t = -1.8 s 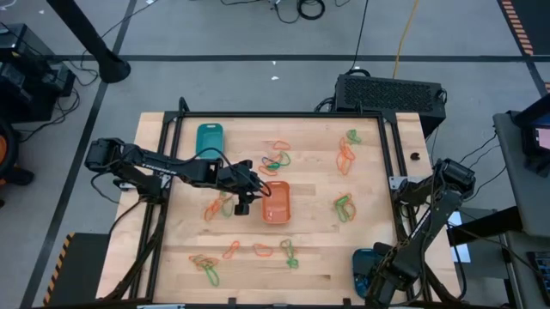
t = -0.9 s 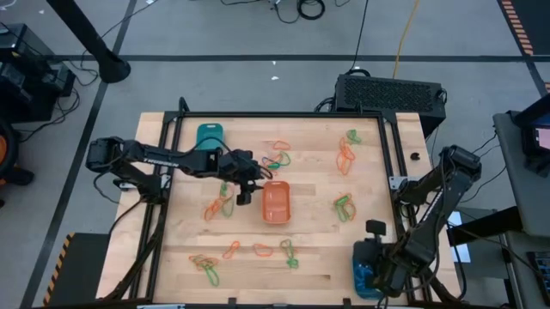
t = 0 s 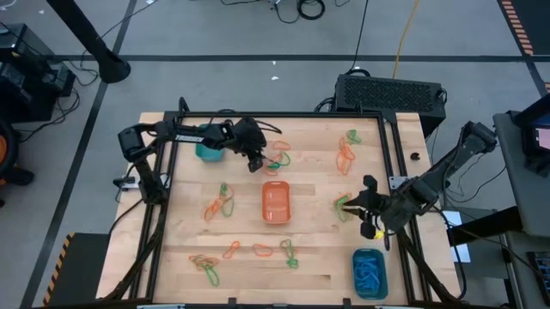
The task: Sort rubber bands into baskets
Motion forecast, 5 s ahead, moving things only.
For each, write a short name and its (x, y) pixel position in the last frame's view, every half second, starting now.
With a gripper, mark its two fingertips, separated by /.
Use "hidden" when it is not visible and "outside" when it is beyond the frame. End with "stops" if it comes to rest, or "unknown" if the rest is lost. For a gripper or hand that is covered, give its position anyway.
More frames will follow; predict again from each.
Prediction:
blue rubber band: (272, 161) (272, 161) (269, 160) (265, 160) (269, 169) (275, 182) (281, 199) (282, 201) (283, 200) (291, 205) (306, 222)
orange rubber band: (273, 160) (273, 160) (272, 159) (266, 161) (267, 169) (269, 175) hidden (266, 174) stops
robot's left gripper: (261, 150)/(264, 157) (261, 153)/(264, 159) (261, 159)/(261, 159) (260, 151)/(261, 151) (262, 154)/(262, 154) (281, 176)/(281, 176) (284, 185)/(284, 185) (284, 186)/(284, 186) (285, 187)/(285, 187) (281, 186)/(281, 195) (260, 190)/(259, 202)
robot's right gripper: (343, 209)/(343, 205) (334, 211)/(333, 207) (331, 214)/(330, 209) (327, 197)/(328, 193) (318, 186)/(320, 183) (304, 188)/(306, 185) (293, 197)/(295, 188) (287, 199)/(290, 187) (288, 195)/(288, 192) (290, 193)/(290, 193) (309, 218)/(309, 218)

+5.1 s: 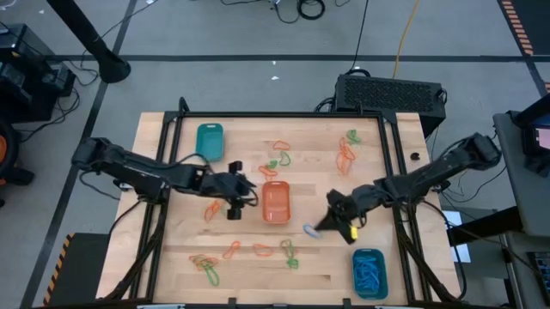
blue rubber band: (312, 231) (363, 266) (368, 271) stops
robot's left gripper: (256, 187)/(256, 199) (250, 186)/(250, 198) (250, 189)/(250, 201) (246, 188)/(245, 200) (242, 192)/(240, 204) (241, 182)/(243, 193) (236, 178)/(237, 189) (239, 181)/(239, 192) (240, 183)/(239, 194) (241, 179)/(241, 191) (240, 179)/(240, 190)
robot's right gripper: (315, 229)/(315, 229) (358, 265)/(358, 265) (372, 262)/(372, 262) (369, 263)/(374, 261) (352, 253)/(356, 249) (316, 186)/(319, 179) (289, 200)/(289, 193) (264, 232)/(263, 225) (268, 254)/(265, 246) (269, 258)/(266, 251) (268, 249)/(268, 249)

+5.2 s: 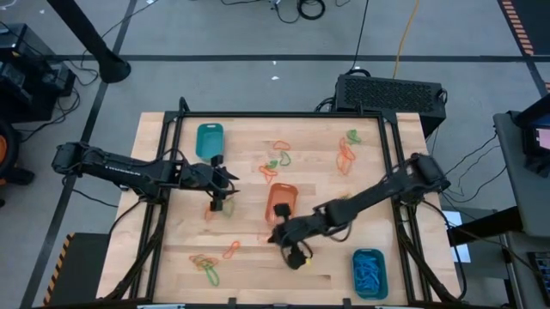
orange rubber band: (266, 239) (281, 214) (282, 206) (285, 204) stops
robot's left gripper: (239, 179)/(239, 191) (237, 177)/(237, 189) (226, 168)/(228, 179) (227, 171)/(227, 183) (230, 171)/(231, 183) (236, 181)/(235, 193) (236, 174)/(236, 185) stops
robot's right gripper: (268, 240)/(268, 240) (285, 210)/(285, 210) (283, 203)/(283, 203) (286, 200)/(286, 198) (299, 193)/(300, 187) (336, 169)/(340, 166) (343, 169)/(347, 167) (343, 172)/(347, 170) (342, 175)/(343, 175) (324, 168)/(324, 168) (337, 172)/(338, 172)

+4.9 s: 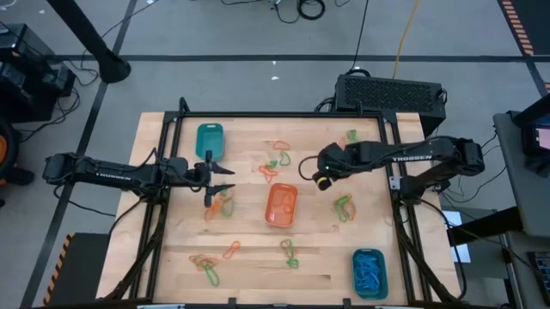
robot's right gripper: (329, 171)/(329, 171) (339, 175)/(345, 172) (341, 174)/(353, 169) (343, 176)/(347, 175) (343, 169)/(343, 169) (299, 186)/(299, 186) (280, 211)/(280, 211) (283, 206)/(283, 204) (283, 207)/(285, 200) (283, 207)/(285, 200) (275, 207)/(277, 199)

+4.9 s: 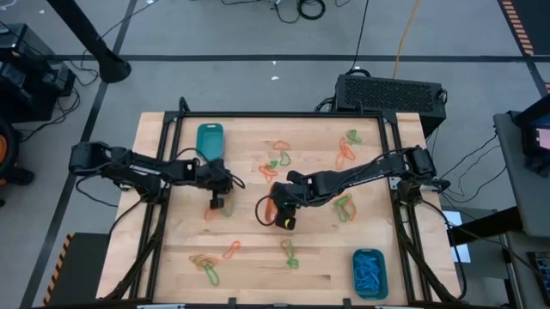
orange rubber band: (221, 198) (232, 192) (239, 187) (240, 187) (244, 186) (268, 196) hidden hidden (280, 203) stops
robot's left gripper: (233, 187)/(233, 187) (239, 183)/(239, 183) (239, 181)/(239, 181) (242, 181)/(242, 181) (241, 182)/(240, 184) (240, 181)/(239, 192) stops
robot's right gripper: (277, 207)/(279, 199) (256, 197)/(258, 189) (246, 187)/(250, 177) (242, 191)/(248, 176) (246, 179)/(246, 179) (271, 188)/(271, 188) (283, 200)/(283, 199) (281, 201)/(282, 198) (274, 190)/(276, 183) (266, 168)/(269, 165) (268, 171)/(272, 168)

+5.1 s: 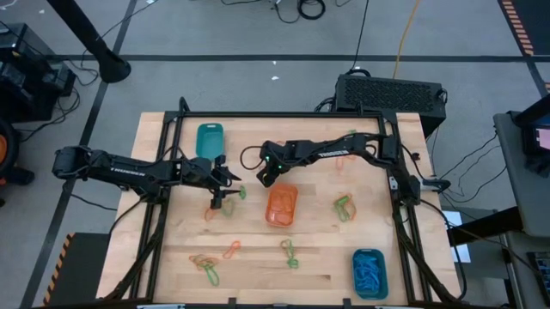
robot's right gripper: (268, 171)/(272, 168) (271, 173)/(271, 173) (266, 168)/(266, 168) (275, 169)/(275, 169) (276, 194)/(276, 194) (282, 201)/(283, 200) (283, 202)/(285, 198) (257, 223)/(257, 218) (236, 244)/(234, 240) (232, 253)/(229, 248) (233, 248)/(231, 244)

